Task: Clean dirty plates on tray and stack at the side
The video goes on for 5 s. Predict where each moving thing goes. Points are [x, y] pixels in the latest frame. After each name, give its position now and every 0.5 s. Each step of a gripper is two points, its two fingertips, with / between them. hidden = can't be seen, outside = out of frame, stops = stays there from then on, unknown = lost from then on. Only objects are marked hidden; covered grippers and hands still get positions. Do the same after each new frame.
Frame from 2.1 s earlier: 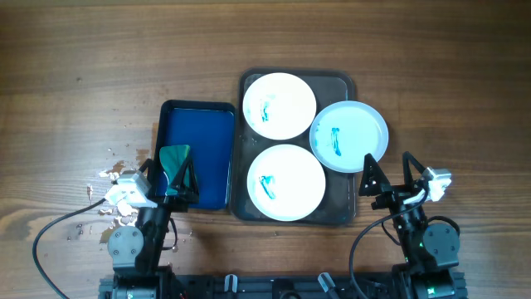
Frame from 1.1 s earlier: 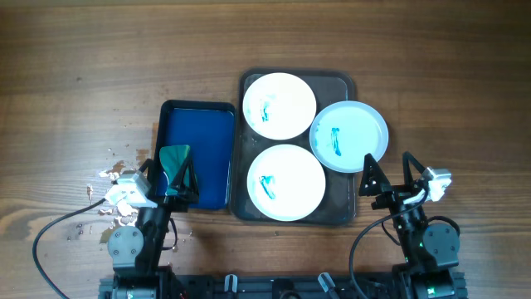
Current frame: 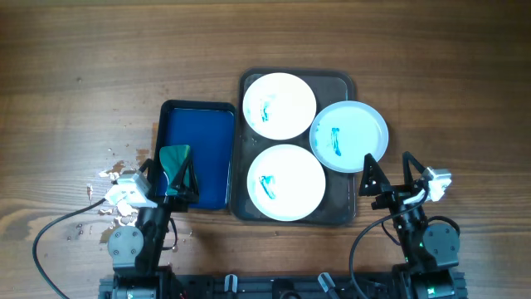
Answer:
white plate: [286, 183] [286, 183] [286, 183] [286, 183] [286, 183] [286, 183] [286, 183] [285, 183] [277, 182] stops
green sponge: [177, 169] [177, 169] [177, 169] [177, 169] [177, 169] [180, 171] [183, 174] [188, 174] [196, 164] [213, 166] [234, 176]
robot's left gripper: [152, 160]/[188, 158] [152, 160]/[188, 158] [152, 160]/[188, 158] [152, 160]/[188, 158] [180, 161]/[211, 170] [169, 153]/[204, 140] [159, 177]/[184, 163] [174, 184]/[193, 174] [176, 173]/[177, 172] [272, 174]/[272, 174] [260, 178]/[260, 178]
robot's right gripper: [369, 155]/[404, 153] [369, 155]/[404, 153] [369, 155]/[404, 153] [369, 155]/[404, 153] [357, 161]/[383, 156] [339, 140]/[374, 144] [304, 186]/[331, 184] [309, 183]/[337, 182] [309, 189]/[333, 189] [312, 184]/[312, 184] [314, 184]/[314, 184]

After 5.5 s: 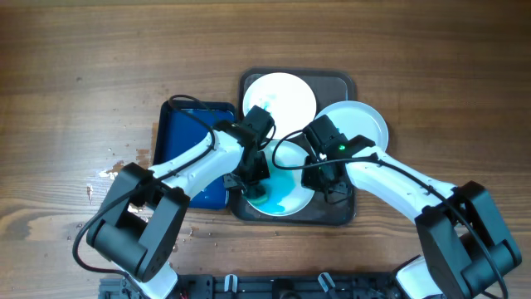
white plate: [278, 178] [279, 175] [279, 175] [279, 174] [279, 174] [254, 157] [202, 128] [200, 121] [203, 107] [208, 99] [219, 100]
green sponge: [256, 186] [265, 176] [279, 171] [259, 168] [207, 174] [174, 178] stops
robot's left gripper: [251, 185]/[251, 185] [291, 182]/[291, 182] [268, 169]/[268, 169] [283, 189]/[283, 189] [225, 164]/[225, 164] [157, 178]/[186, 162] [131, 177]/[171, 153] stops
robot's right gripper: [315, 184]/[316, 184] [316, 184]/[317, 184] [317, 184]/[317, 184] [317, 184]/[317, 184] [317, 184]/[317, 184] [321, 178]/[321, 178] [239, 124]/[239, 124] [242, 118]/[242, 118] [233, 104]/[233, 103] [240, 96]/[240, 96] [238, 94]/[238, 94]

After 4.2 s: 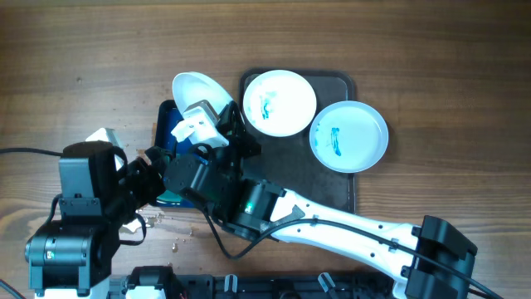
white plate: [204, 105] [210, 95] [226, 104] [241, 114] [334, 134] [407, 151] [404, 153] stops
light blue plate: [348, 136] [348, 136] [348, 136] [348, 136] [348, 137] [347, 137] [343, 142] [323, 161] [303, 180] [305, 183] [312, 182]
green sponge: [172, 179] [172, 179] [172, 179] [172, 179] [172, 179] [172, 179] [172, 179] [171, 181] [171, 182] [212, 178] [263, 173]
robot's left gripper: [131, 181]/[171, 156] [131, 180]/[171, 156] [131, 181]/[171, 156] [131, 180]/[171, 156] [131, 180]/[171, 156] [131, 180]/[171, 156] [132, 180]/[171, 156] [147, 183]/[185, 158] [166, 184]/[186, 173] [194, 174]/[194, 174] [236, 154]/[236, 154]
robot's right gripper: [233, 104]/[233, 103] [238, 93]/[239, 93] [235, 100]/[235, 100] [276, 99]/[276, 99] [479, 153]/[480, 153] [422, 164]/[431, 170] [371, 138]/[377, 140] [338, 180]/[339, 180] [340, 172]/[351, 172] [338, 181]/[347, 182] [326, 176]/[327, 176]

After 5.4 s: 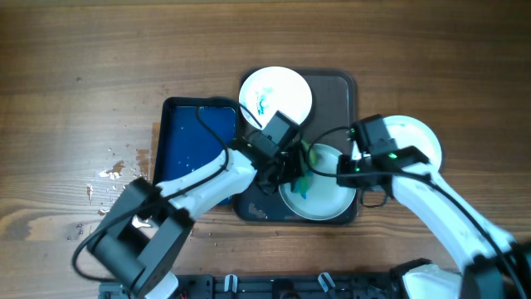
light blue plate: [318, 182] [305, 177] [293, 173] [291, 170] [288, 168] [289, 166] [282, 151] [217, 121] [210, 86] stops
green sponge: [304, 169] [296, 171] [289, 173] [293, 174] [282, 171] [214, 158] [172, 173] stops
robot's left gripper: [299, 171]/[300, 171] [266, 174]/[266, 174] [288, 173]/[289, 173] [273, 166]/[273, 166] [274, 184]/[274, 184] [182, 152]/[182, 152] [155, 183]/[183, 163] [160, 189]/[192, 164] stops
robot's right gripper: [339, 176]/[349, 177] [325, 172]/[339, 172] [328, 170]/[328, 171] [325, 170]/[325, 170] [324, 169]/[325, 169] [323, 170]/[323, 170] [333, 129]/[334, 129] [255, 113]/[255, 113] [241, 88]/[242, 88] stops

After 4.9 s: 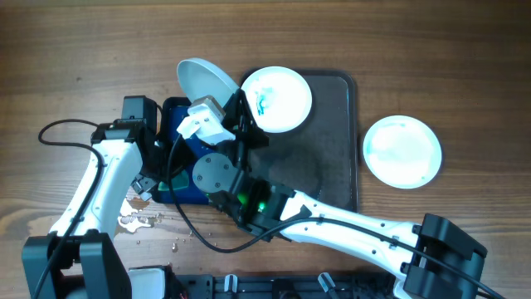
light blue plate: [209, 89] [215, 91] [281, 104] [405, 130] [400, 150] stops
white plate: [275, 100] [275, 100] [275, 100] [275, 100] [275, 100] [276, 101] [279, 117] [284, 143] [286, 159] stops
green sponge: [173, 173] [173, 173] [173, 173] [173, 173] [173, 173] [173, 173] [173, 173] [173, 173] [180, 170] [198, 163] [217, 156]
robot's left gripper: [160, 189]/[192, 164] [160, 189]/[192, 164] [160, 189]/[192, 164] [160, 189]/[192, 164] [160, 189]/[192, 164] [160, 189]/[192, 164] [160, 189]/[192, 164] [169, 185]/[200, 159] [172, 170]/[178, 167] [195, 162]/[195, 162] [221, 137]/[221, 137]
robot's right gripper: [241, 91]/[241, 91] [244, 92]/[244, 92] [283, 89]/[283, 89] [456, 153]/[456, 154] [391, 128]/[420, 137] [290, 98]/[325, 89] [323, 111]/[323, 111] [323, 162]/[323, 162] stops

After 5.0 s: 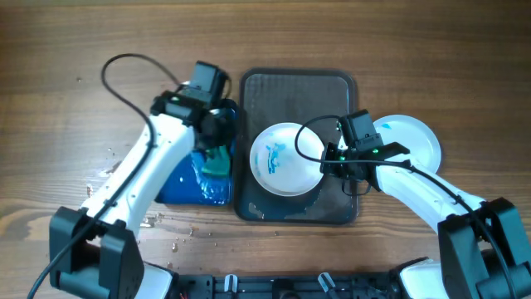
white plate: [287, 159] [287, 159] [287, 159] [288, 159] [288, 159] [288, 159] [284, 159] [275, 157] [278, 156] [282, 156] [284, 155]
green sponge: [217, 156] [217, 157] [217, 156] [218, 156] [219, 153] [222, 149] [284, 166] [254, 158] [265, 159] [276, 160] [283, 161]
robot's left gripper: [221, 137]/[221, 137] [240, 157]/[264, 151] [203, 159]/[220, 153] [206, 160]/[230, 151] [212, 165]/[212, 165] [219, 147]/[220, 147] [281, 166]/[281, 166] [244, 157]/[244, 157] [278, 163]/[278, 163] [278, 163]/[278, 163] [308, 160]/[308, 160]
robot's right gripper: [324, 163]/[327, 163] [324, 162]/[326, 163] [323, 162]/[327, 163] [323, 162]/[327, 163] [323, 162]/[327, 163] [323, 162]/[327, 163] [322, 161]/[326, 162] [320, 163]/[324, 164] [323, 158]/[332, 159] [320, 150]/[322, 150] [318, 154]/[318, 154]

